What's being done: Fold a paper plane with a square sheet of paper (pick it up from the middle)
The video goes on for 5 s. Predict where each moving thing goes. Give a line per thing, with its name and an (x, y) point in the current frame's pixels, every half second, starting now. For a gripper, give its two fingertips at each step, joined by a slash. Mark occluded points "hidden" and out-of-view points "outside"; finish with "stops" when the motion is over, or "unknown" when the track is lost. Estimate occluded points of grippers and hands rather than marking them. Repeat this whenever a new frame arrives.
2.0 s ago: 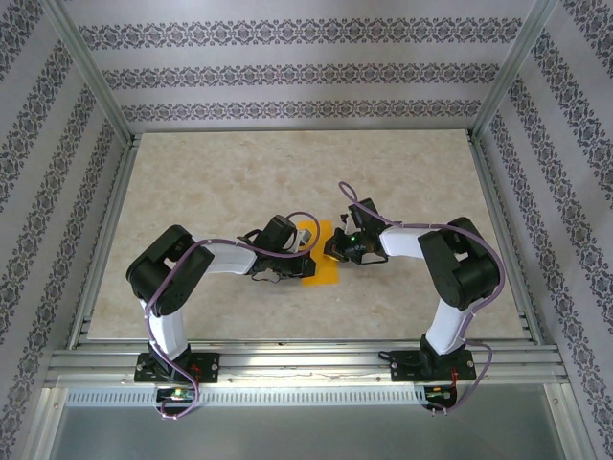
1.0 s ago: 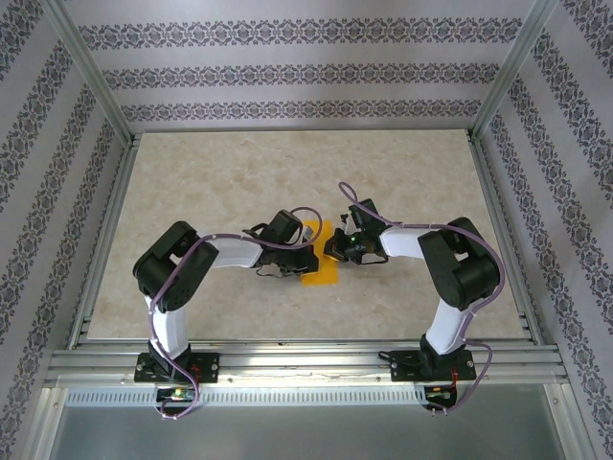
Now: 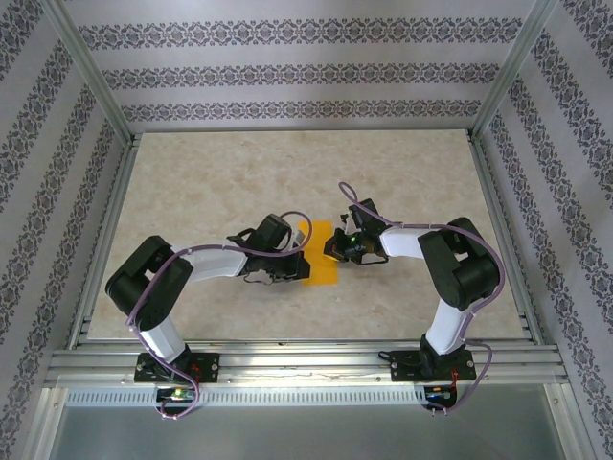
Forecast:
robot's left gripper: (309, 276)/(310, 276) (310, 271)/(311, 271) (310, 271)/(311, 271) (311, 271)/(311, 271) (310, 265)/(314, 265) (311, 256)/(313, 256) (308, 262)/(309, 261) stops
robot's right gripper: (325, 253)/(325, 253) (325, 253)/(325, 253) (316, 260)/(316, 260) (335, 244)/(335, 244) (337, 244)/(338, 244) (332, 271)/(336, 274) (332, 276)/(337, 280) (330, 276)/(336, 280) (321, 266)/(329, 271) (321, 248)/(330, 255) (321, 249)/(328, 254)

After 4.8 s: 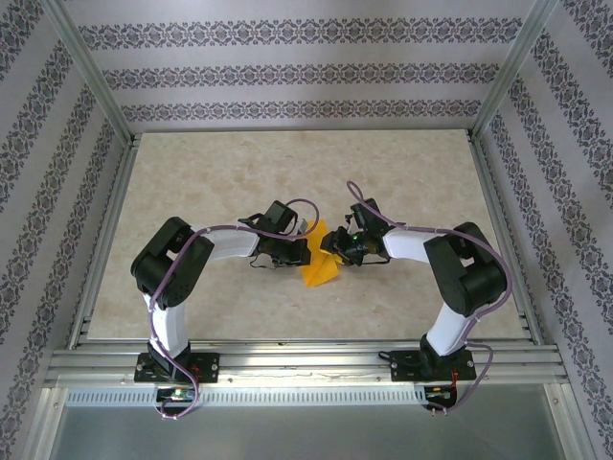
orange folded paper: (316, 252) (316, 252) (323, 247) (344, 241) (370, 236) (340, 249) (315, 252) stops
robot's left gripper: (308, 263)/(309, 263) (308, 263)/(309, 263) (307, 262)/(311, 262) (296, 237)/(303, 236) (257, 231)/(271, 229) (229, 226)/(246, 223) (240, 230)/(258, 228) (274, 234)/(288, 233) (289, 242)/(300, 239) (287, 252)/(298, 247) (294, 251)/(302, 247)
robot's right gripper: (321, 249)/(329, 256) (323, 248)/(327, 251) (324, 246)/(325, 246) (344, 224)/(345, 224) (370, 220)/(371, 220) (331, 235)/(331, 235) (289, 255)/(300, 251) (328, 245)/(329, 245) (328, 254)/(328, 254) stops

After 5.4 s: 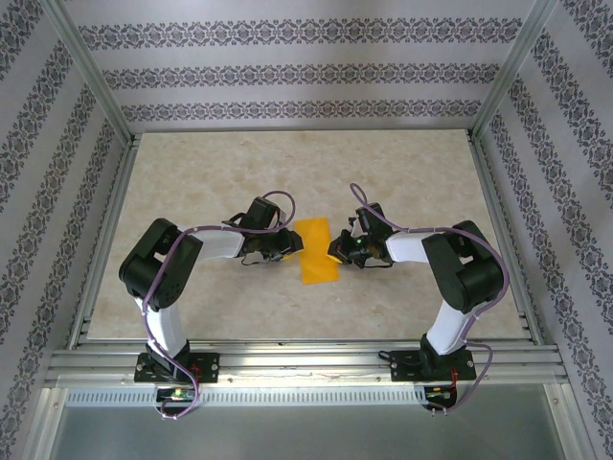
robot's right gripper: (328, 255)/(328, 255) (328, 255)/(328, 255) (328, 255)/(328, 255) (328, 255)/(328, 255) (328, 255)/(328, 255) (328, 255)/(328, 255) (327, 255)/(328, 255) (328, 241)/(333, 241) (313, 275)/(317, 271) (305, 291)/(311, 278) (306, 281)/(312, 270)

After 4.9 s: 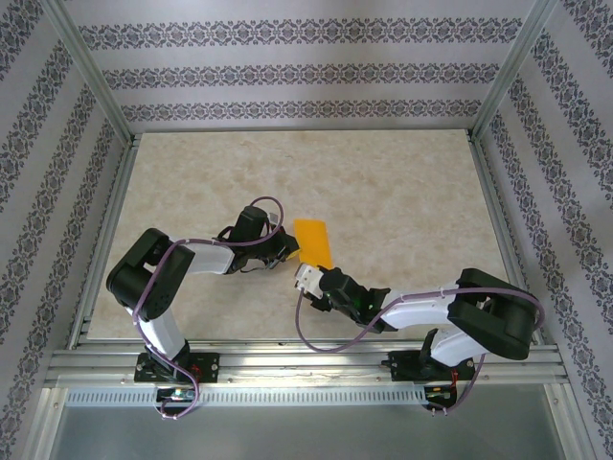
orange folded paper: (314, 251) (314, 251) (311, 252) (302, 253) stops
robot's left gripper: (300, 248)/(300, 248) (300, 248)/(300, 248) (299, 249)/(300, 248) (282, 235)/(291, 229) (303, 222)/(310, 219) (300, 240)/(306, 238) stops
robot's right gripper: (306, 284)/(312, 273) (306, 275)/(310, 269) (308, 272)/(308, 272) (303, 275)/(303, 275) (301, 277)/(301, 277) (299, 276)/(299, 275) (303, 267)/(304, 267) (307, 263)/(307, 263) stops

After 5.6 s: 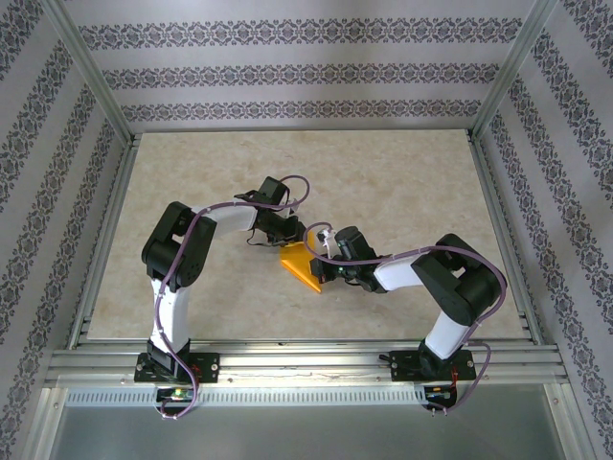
robot's left gripper: (300, 243)/(306, 242) (297, 237)/(305, 234) (288, 251)/(290, 250) (302, 260)/(302, 259) (300, 260)/(301, 259) (298, 266)/(299, 265) stops
robot's right gripper: (310, 265)/(310, 265) (310, 265)/(310, 265) (310, 265)/(310, 265) (310, 265)/(310, 265) (310, 265)/(310, 265) (310, 265)/(310, 265) (312, 258)/(319, 257) (294, 273)/(295, 273) (297, 281)/(297, 281) (301, 285)/(301, 285) (303, 288)/(304, 288)

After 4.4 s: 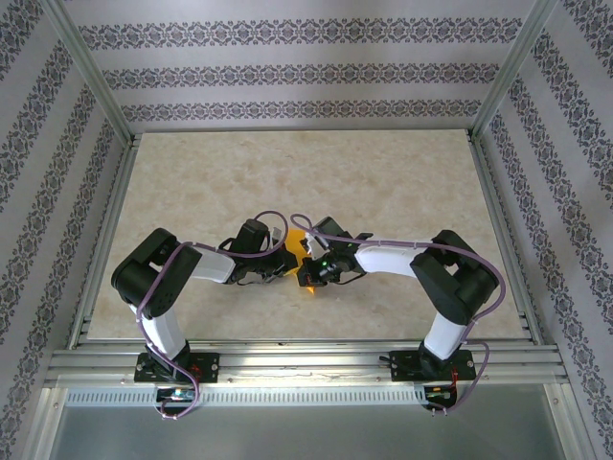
robot's left gripper: (299, 266)/(299, 266) (299, 266)/(299, 266) (299, 266)/(299, 266) (299, 266)/(299, 266) (299, 266)/(299, 266) (299, 266)/(300, 266) (300, 259)/(301, 258) (303, 273)/(303, 272) (293, 263)/(293, 262) (282, 253)/(282, 252) (297, 253)/(298, 253)
robot's right gripper: (299, 283)/(300, 283) (303, 288)/(303, 288) (305, 289)/(305, 289) (314, 297)/(315, 297) (300, 279)/(301, 279) (301, 283)/(302, 283) (305, 283)/(305, 283) stops

